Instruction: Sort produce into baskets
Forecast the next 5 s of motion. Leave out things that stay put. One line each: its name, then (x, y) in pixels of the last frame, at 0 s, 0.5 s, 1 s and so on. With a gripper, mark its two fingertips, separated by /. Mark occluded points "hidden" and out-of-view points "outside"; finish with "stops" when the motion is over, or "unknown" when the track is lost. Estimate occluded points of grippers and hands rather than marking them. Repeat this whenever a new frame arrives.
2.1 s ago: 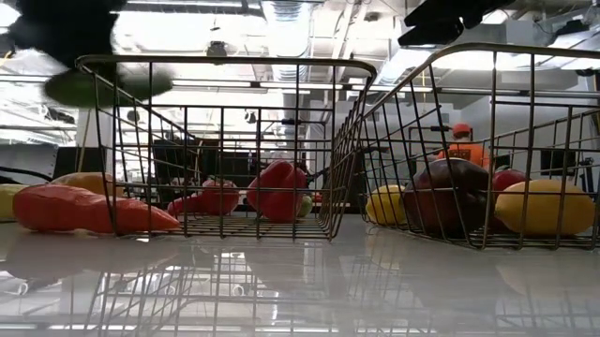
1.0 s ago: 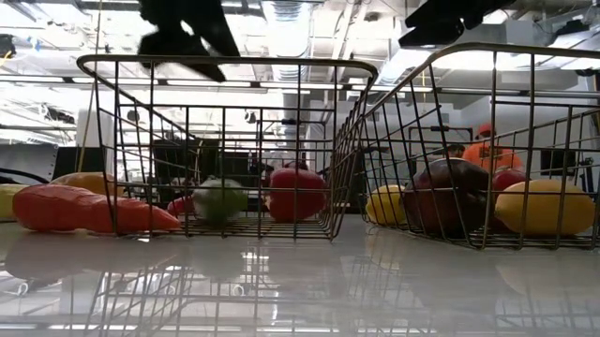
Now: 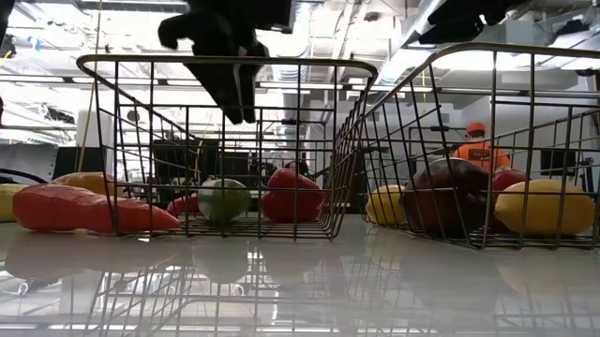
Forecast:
green cucumber: (224, 200) (233, 201) (228, 201) (233, 201) (231, 201) (244, 201) (241, 201) (241, 201) (252, 201) (282, 201) (277, 202)
orange carrot: (86, 211) (86, 211) (86, 211) (86, 211) (87, 210) (91, 210) (72, 201) (45, 165) (64, 79) (132, 70) (249, 67)
red bell pepper: (292, 196) (292, 196) (292, 196) (292, 196) (293, 196) (294, 196) (296, 197) (296, 197) (299, 197) (312, 197) (312, 197)
wire basket: (229, 146) (229, 146) (229, 146) (229, 146) (232, 147) (248, 150) (241, 151) (232, 152) (240, 153) (275, 154) (275, 154)
wire basket: (492, 150) (492, 150) (492, 150) (492, 150) (492, 150) (492, 150) (492, 150) (492, 150) (495, 150) (506, 152) (506, 152)
robot's left gripper: (250, 121)/(239, 123) (163, 36)/(144, 34) (16, 89)/outside (65, 162)/(43, 173) (87, 151)/(54, 168) (81, 208)/(40, 230) (42, 210)/(20, 221) outside (52, 69)/(33, 69) (106, 77)/(99, 80) (233, 72)/(237, 74)
robot's right gripper: (428, 23)/(418, 44) (427, 29)/(419, 50) (425, 17)/(416, 42) (431, 9)/(418, 37) (430, 12)/(417, 40) (423, 12)/(410, 39) stops

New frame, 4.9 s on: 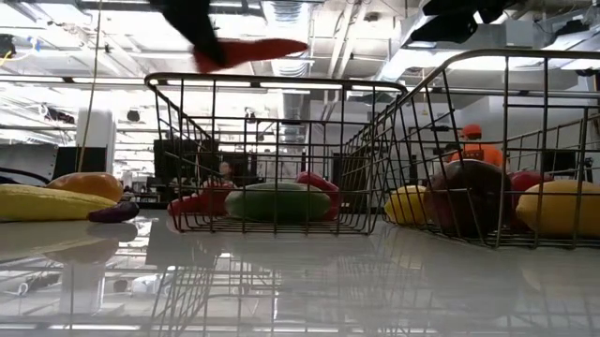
orange carrot: (246, 52) (260, 126) (272, 185) stops
yellow corn cob: (42, 203) (42, 203) (42, 203) (42, 203) (42, 203) (42, 203) (42, 203) (42, 203) (46, 193) (135, 137) (230, 141)
orange-brown potato: (84, 192) (84, 192) (84, 192) (84, 192) (78, 190) (32, 190) (3, 190) stops
robot's left gripper: (223, 64)/(226, 67) (187, 95)/(188, 104) (177, 88)/(180, 96) (115, 141)/(125, 142) (101, 172)/(107, 175) (83, 198)/(79, 207) (110, 167)/(112, 169) (71, 200)/(73, 201) (62, 206)/(61, 206) (145, 130)/(147, 131) (241, 87)/(248, 79)

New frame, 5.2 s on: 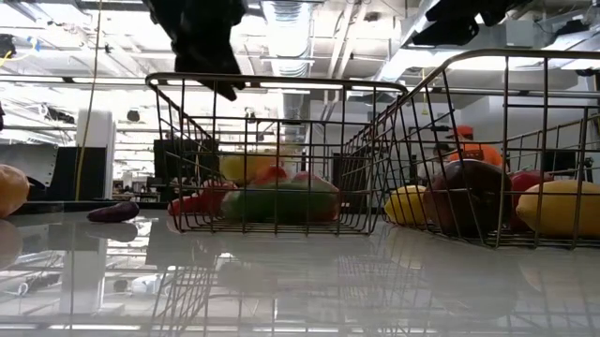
green cucumber: (278, 202) (262, 201) (267, 203) stops
yellow corn cob: (255, 166) (254, 184) stops
small purple eggplant: (114, 213) (114, 213) (114, 213) (114, 213) (114, 213) (120, 178) (169, 100) (223, 150) (252, 214) (262, 217) (262, 217)
robot's left gripper: (236, 99)/(244, 90) (155, 102)/(163, 96) (115, 181)/(123, 181) (126, 195)/(137, 203) (118, 214)/(124, 222) (120, 207)/(121, 208) (182, 95)/(185, 91) (222, 98)/(230, 80) (106, 97)/(107, 91) (49, 148)/(40, 156) (15, 160)/outside

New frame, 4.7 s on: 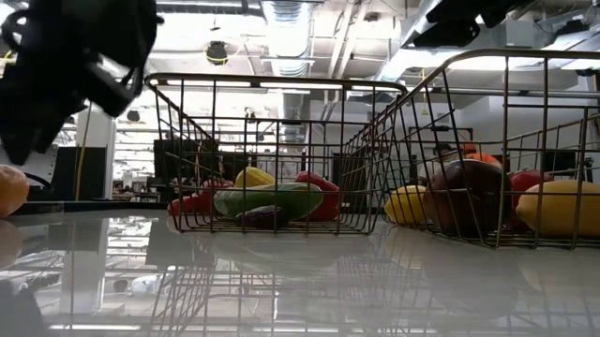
green cucumber: (268, 203) (268, 203) (268, 203) (268, 203) (268, 203) (268, 203) (268, 203) (268, 203) (268, 203) (268, 203) (255, 196)
orange-brown potato: (3, 191) (3, 191) (4, 190) (35, 190) (48, 192) (43, 194) (35, 195) (28, 195) (142, 94) (241, 73) (248, 143)
robot's left gripper: (39, 153)/(19, 165) (9, 161)/outside outside (43, 165)/outside (66, 137)/(37, 152) (73, 163)/(66, 169) (52, 174)/(31, 191) (24, 203)/(1, 220) (142, 102)/(146, 111) (240, 85)/(257, 73) (199, 93)/(212, 95)

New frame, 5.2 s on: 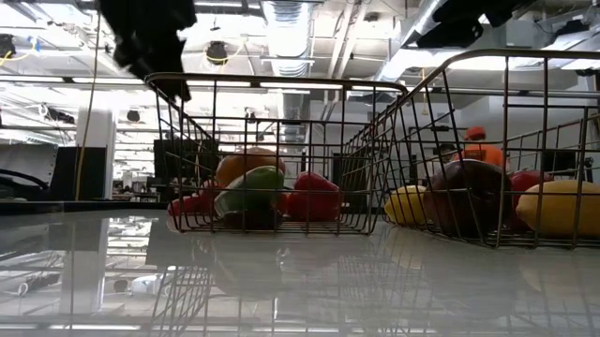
green cucumber: (250, 193) (250, 193) (250, 193) (250, 193) (251, 192) (251, 191) (251, 192) (254, 191) (263, 188) (267, 193) (267, 193)
orange carrot: (276, 202) (276, 202) (276, 202) (276, 202) (276, 202) (276, 202) (281, 202) (283, 202) (290, 201) (296, 205) (296, 205)
small purple eggplant: (252, 219) (252, 219) (252, 219) (252, 219) (252, 219) (252, 218) (250, 218) (252, 217) (260, 215) (264, 219) (264, 219)
orange-brown potato: (250, 170) (250, 170) (250, 170) (250, 170) (251, 170) (252, 170) (257, 170) (260, 170) (270, 167) (281, 170) (284, 170)
red chili pepper: (192, 205) (192, 205) (192, 205) (192, 205) (197, 193) (202, 180) (217, 133) (215, 116) (223, 130) (239, 154) (238, 160)
red bell pepper: (313, 198) (313, 198) (313, 198) (313, 198) (314, 198) (315, 198) (320, 198) (321, 198) (330, 198) (336, 198) (336, 198)
wire basket: (275, 154) (275, 154) (275, 154) (275, 154) (275, 153) (276, 153) (273, 154) (276, 153) (289, 151) stops
robot's left gripper: (177, 103)/(191, 102) (166, 164)/(185, 166) (173, 181)/(191, 181) (171, 186)/(190, 186) (177, 210)/(195, 213) (200, 191)/(203, 192) (193, 137)/(197, 137) (191, 143)/(194, 135) (211, 130)/(211, 117) (212, 129)/(215, 119) (199, 152)/(209, 149)

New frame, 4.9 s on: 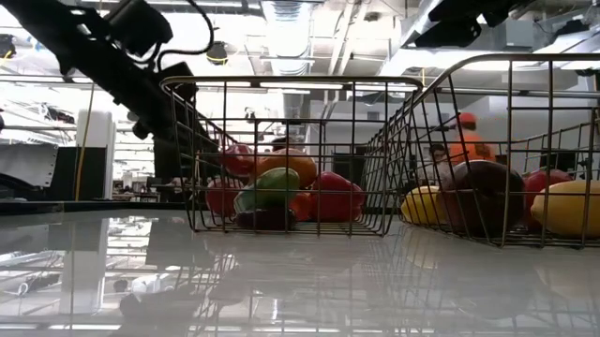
round red tomato: (225, 197) (227, 197) (227, 197) (227, 197) (228, 194) (230, 191) (277, 131) (325, 70) (419, 112) (491, 167) (508, 190)
robot's left gripper: (202, 149)/(212, 146) (200, 154)/(207, 154) (200, 152)/(209, 154) (219, 170)/(230, 175) (228, 203)/(237, 211) (237, 177)/(243, 187) (267, 101)/(279, 98) (336, 73)/(346, 56) (410, 102)/(428, 82) (367, 96)/(382, 92) (304, 133)/(321, 126)
robot's right gripper: (429, 19)/(415, 46) (419, 35)/(411, 56) (413, 37)/(409, 58) (412, 36)/(409, 60) (414, 40)/(411, 63) (415, 41)/(411, 63) (415, 42)/(411, 63) (405, 28)/(405, 48) (409, 28)/(408, 47) (415, 27)/(413, 47) (416, 24)/(412, 46)

